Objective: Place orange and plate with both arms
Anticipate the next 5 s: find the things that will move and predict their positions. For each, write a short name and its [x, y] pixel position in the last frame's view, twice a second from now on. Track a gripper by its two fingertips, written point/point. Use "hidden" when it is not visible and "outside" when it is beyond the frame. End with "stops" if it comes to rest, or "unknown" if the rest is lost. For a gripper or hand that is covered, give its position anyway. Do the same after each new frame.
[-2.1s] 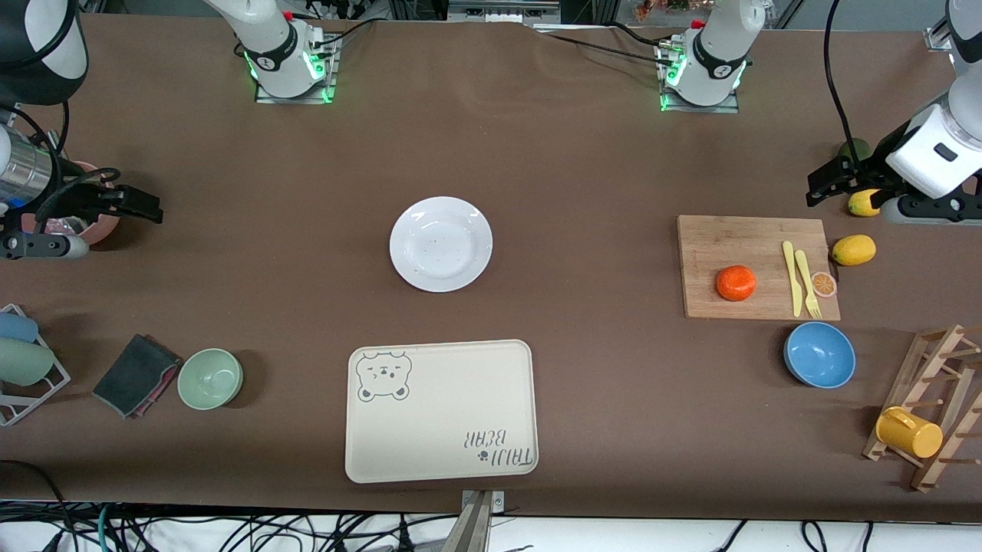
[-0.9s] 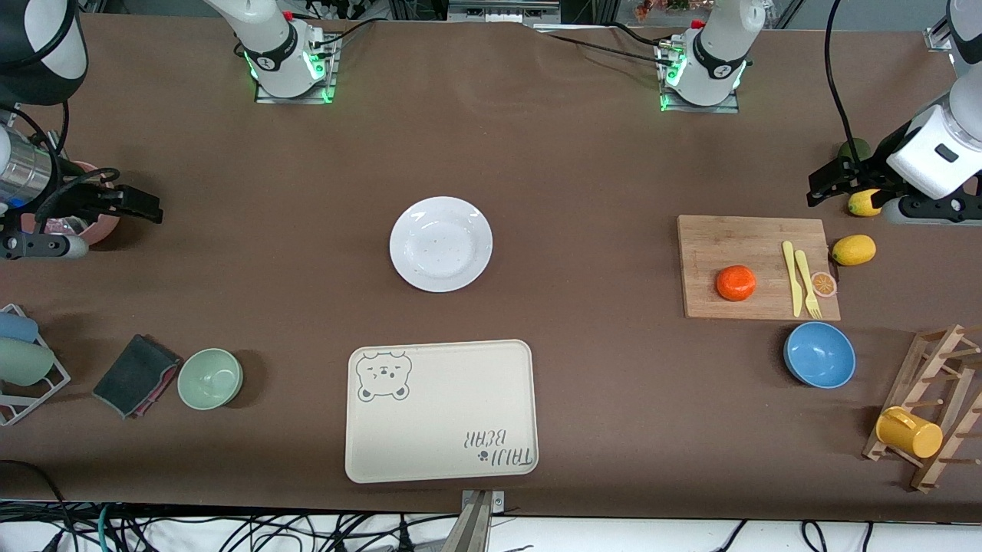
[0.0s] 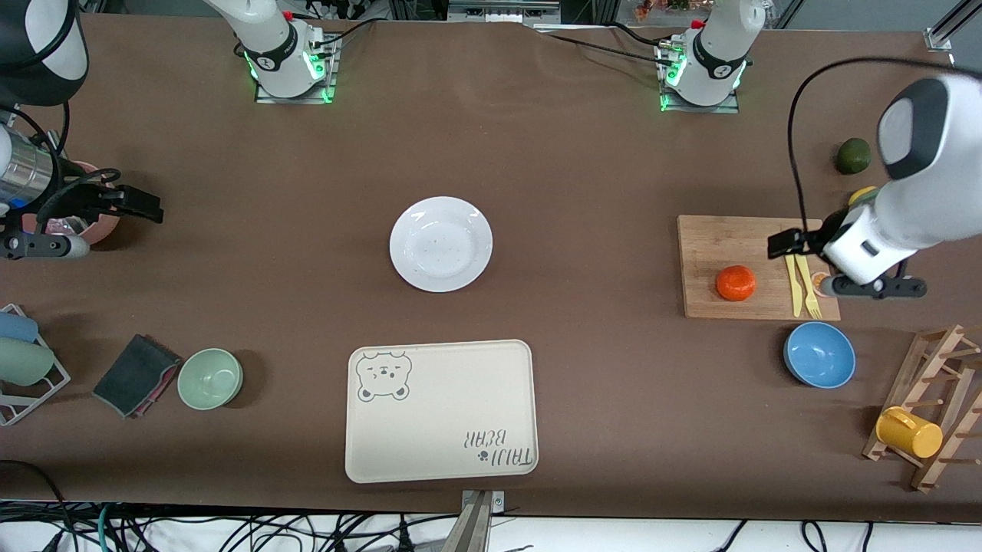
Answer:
orange fruit: [736, 282] [736, 282] [736, 282] [736, 282] [736, 282] hidden [712, 265] [593, 246] [480, 236] [463, 234] [461, 230]
robot's left gripper: [770, 255]/[821, 257] [743, 285]/[791, 289] [725, 289]/[770, 292] [713, 288]/[758, 291] [708, 281]/[750, 285] [716, 282]/[752, 286] [691, 269]/[729, 271] [570, 247]/[607, 244] [447, 234]/[479, 227] [449, 239]/[479, 230] [451, 244]/[488, 232]
robot's right gripper: [100, 216]/[157, 217] [100, 216]/[158, 217] [100, 216]/[158, 217] [100, 216]/[158, 217] [100, 216]/[158, 217] [100, 216]/[158, 217] [100, 216]/[157, 217] [100, 216]/[157, 217] [100, 216]/[157, 217] [134, 218]/[187, 218] [248, 233]/[282, 233]

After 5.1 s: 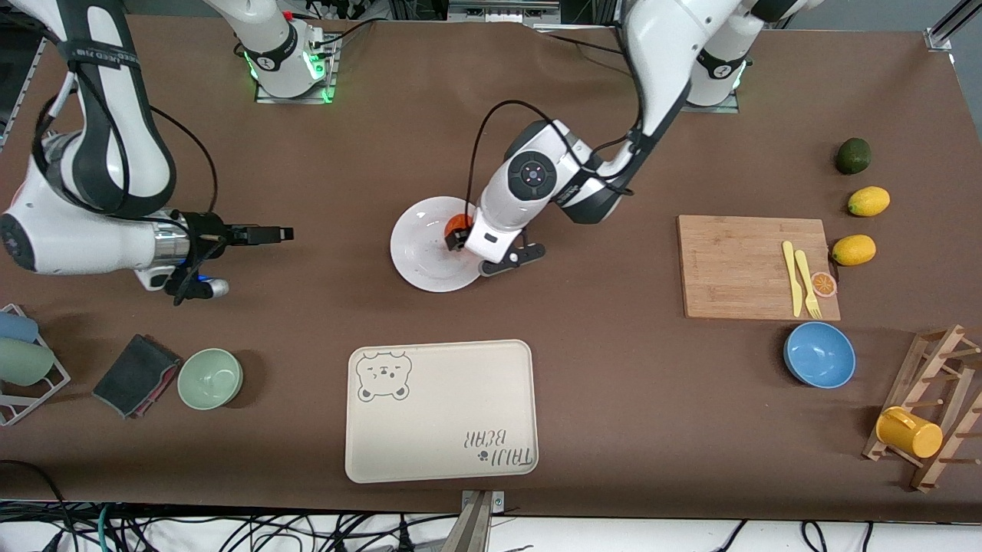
orange fruit: [460, 230] [462, 232] [464, 233] [466, 235] [469, 240] [470, 255] [468, 276] [451, 310] [433, 349] [430, 377] [432, 397]
white plate: [440, 244] [440, 244] [441, 244] [443, 244] [446, 245] [450, 251] [446, 264] [427, 302] [406, 345] [404, 379] [408, 391]
robot's left gripper: [458, 244]/[496, 233] [544, 258]/[588, 246] [621, 265]/[671, 257] [655, 264]/[707, 260] [748, 249]/[806, 251] [818, 235]/[881, 235] [808, 228]/[867, 229] stops
robot's right gripper: [260, 233]/[291, 234] [325, 233]/[346, 230] [370, 236]/[391, 231] [387, 240]/[407, 235] [410, 244]/[420, 242] [413, 248]/[415, 247] [409, 259]/[411, 259] [393, 289]/[395, 289] [365, 332]/[366, 332] [367, 364]/[368, 364] [371, 374]/[372, 374]

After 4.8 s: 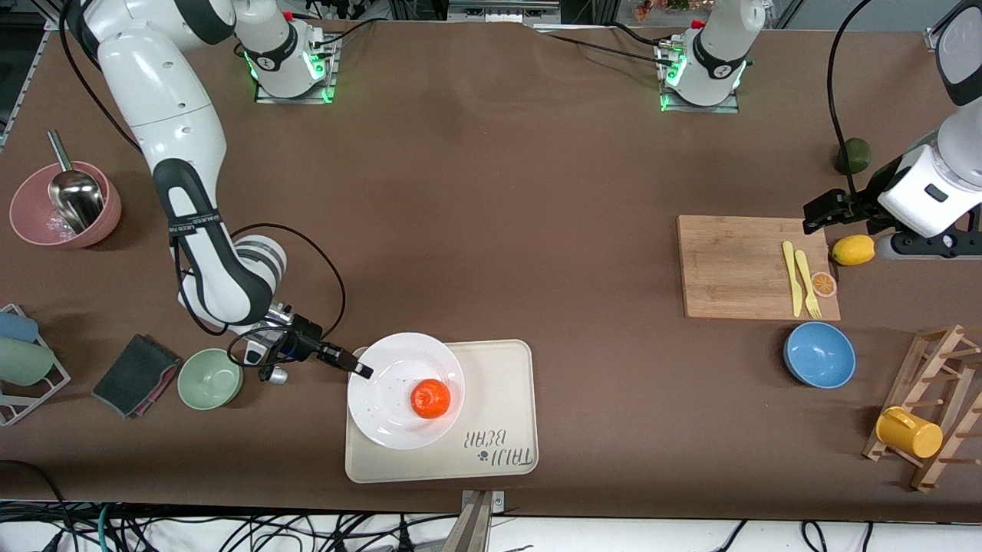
robot's right gripper: [370, 373]/[371, 373] [375, 379]/[376, 379] [375, 380]/[377, 381] [367, 383]/[377, 384] [363, 383]/[375, 385] [351, 393]/[365, 392] [302, 366]/[327, 353] [235, 317]/[270, 299] [212, 261]/[259, 255] [168, 221]/[221, 221] [153, 210]/[207, 210]

